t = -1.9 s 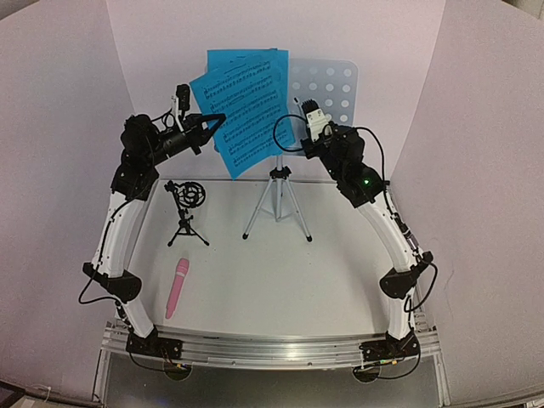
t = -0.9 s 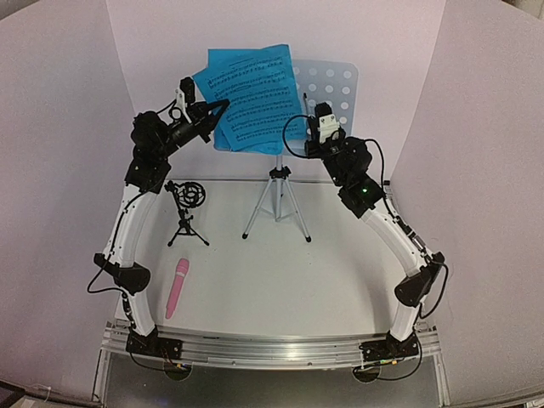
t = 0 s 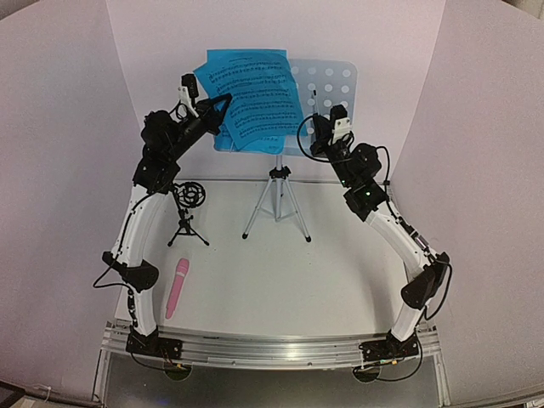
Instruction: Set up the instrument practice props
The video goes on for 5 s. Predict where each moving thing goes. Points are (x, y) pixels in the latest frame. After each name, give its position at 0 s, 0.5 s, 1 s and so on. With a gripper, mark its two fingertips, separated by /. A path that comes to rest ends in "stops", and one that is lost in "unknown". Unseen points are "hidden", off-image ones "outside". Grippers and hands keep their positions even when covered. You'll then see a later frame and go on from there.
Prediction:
blue sheet music page: (253, 99) (253, 107) (251, 99) (262, 97) (279, 102) (286, 105) (291, 107) (293, 112) (293, 108) (289, 106) (291, 115)
left gripper: (230, 94)/(232, 97) (230, 108)/(231, 110) (230, 102)/(231, 105) (242, 102)/(243, 104) (257, 108)/(258, 110) (261, 107)/(262, 109) (264, 107)/(264, 109) stops
right gripper: (314, 115)/(318, 114) (314, 115)/(318, 114) (313, 115)/(317, 114) (311, 115)/(316, 114) (310, 117)/(314, 116) (308, 117)/(313, 117) (304, 118)/(312, 117) (297, 123)/(309, 116) (298, 116)/(316, 101) (314, 96)/(335, 80) (307, 100)/(330, 88)

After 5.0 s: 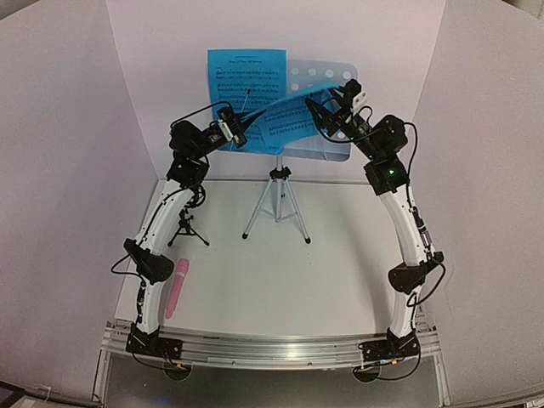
left gripper: (265, 109)/(266, 110) (271, 112)/(272, 113) (273, 116)/(274, 117) (274, 116)/(275, 118) (275, 116)/(275, 116) (269, 108)/(269, 109) (266, 106)/(267, 108) stops
right gripper: (306, 99)/(329, 88) (323, 115)/(339, 88) (320, 112)/(334, 85) (318, 114)/(329, 87) (325, 128)/(343, 112) (337, 133)/(358, 123) (331, 131)/(348, 124) (323, 129)/(336, 125) (315, 129)/(328, 126) (310, 131)/(323, 128) (309, 133)/(320, 132)

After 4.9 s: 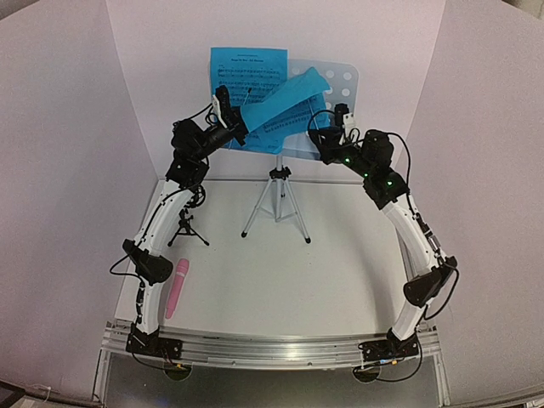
left gripper: (264, 105)/(264, 106) (264, 105)/(264, 106) (264, 105)/(264, 106) (264, 105)/(264, 106) (270, 106)/(271, 108) (277, 109)/(277, 111) (267, 110)/(268, 112) (266, 107)/(267, 110) (269, 107)/(270, 109) (274, 109)/(274, 111) (273, 109)/(273, 111)
right gripper: (308, 131)/(319, 129) (312, 140)/(322, 138) (311, 140)/(322, 135) (313, 135)/(318, 134) (310, 138)/(315, 136) (309, 140)/(314, 138) (310, 143)/(315, 141) (311, 143)/(316, 141) (312, 143)/(317, 141) (311, 148)/(320, 140) (336, 131)/(350, 126)

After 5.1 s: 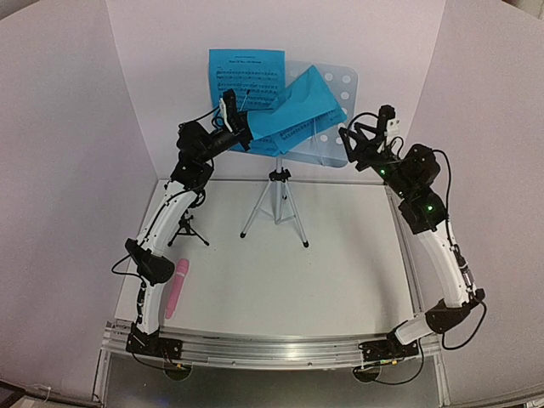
blue sheet music page: (298, 113) (297, 113) (295, 112) (294, 115) (299, 122) (299, 116) (303, 126) stops
left gripper: (273, 109)/(273, 110) (273, 109)/(273, 110) (272, 108)/(272, 110) (268, 105)/(270, 113) (265, 99)/(267, 107) (257, 95)/(259, 98) (267, 97)/(269, 99) (267, 98)/(269, 100) (269, 99)/(270, 100) (273, 103)/(273, 104) (281, 115)/(281, 116)
right gripper: (340, 128)/(354, 123) (334, 122)/(347, 119) (333, 115)/(343, 113) (333, 123)/(338, 121) (341, 135)/(345, 133) (345, 145)/(348, 143) (341, 151)/(344, 149) (338, 156)/(341, 154) (343, 140)/(357, 136) (327, 114)/(344, 102) (320, 108)/(339, 88)

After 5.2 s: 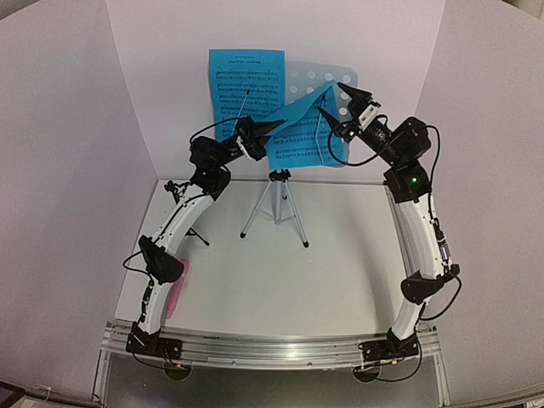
blue sheet music page: (304, 128) (308, 133) (303, 128) (294, 123) (295, 122) (296, 122) (297, 121) (298, 120) (290, 122) (287, 119) (287, 119)
left gripper: (284, 120)/(285, 122) (288, 130)/(288, 132) (283, 122)/(283, 124) (278, 114)/(279, 116) (281, 112)/(282, 114) (284, 110)/(285, 111) (278, 103)/(284, 113) (263, 93)/(283, 121) (243, 102)/(265, 135) (231, 158)/(243, 176) (261, 182)/(271, 189)
right gripper: (318, 106)/(337, 82) (325, 115)/(344, 91) (340, 121)/(361, 103) (339, 145)/(355, 138) (330, 146)/(342, 142) (322, 141)/(332, 137) (311, 137)/(322, 133) (307, 135)/(319, 132) stops

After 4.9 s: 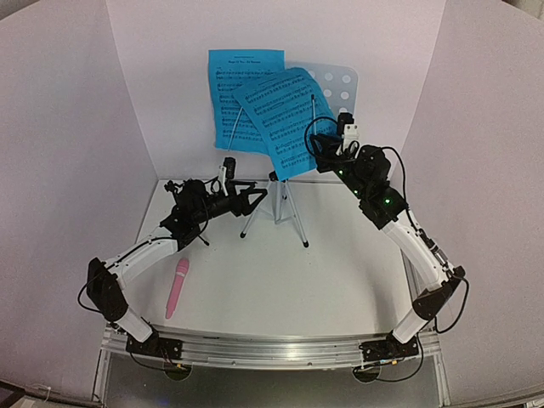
blue sheet music page: (287, 119) (287, 119) (287, 119) (290, 116) (293, 112) (295, 107) (306, 100) (309, 104) (311, 107) (319, 108) (318, 108)
left gripper: (256, 184)/(267, 191) (280, 177)/(284, 180) (281, 173)/(282, 175) (282, 169)/(283, 172) (279, 165)/(280, 168) (273, 158)/(274, 160) (267, 145)/(269, 148) (269, 146)/(271, 148) (270, 147)/(272, 149) (276, 148)/(278, 150) (275, 149)/(277, 150)

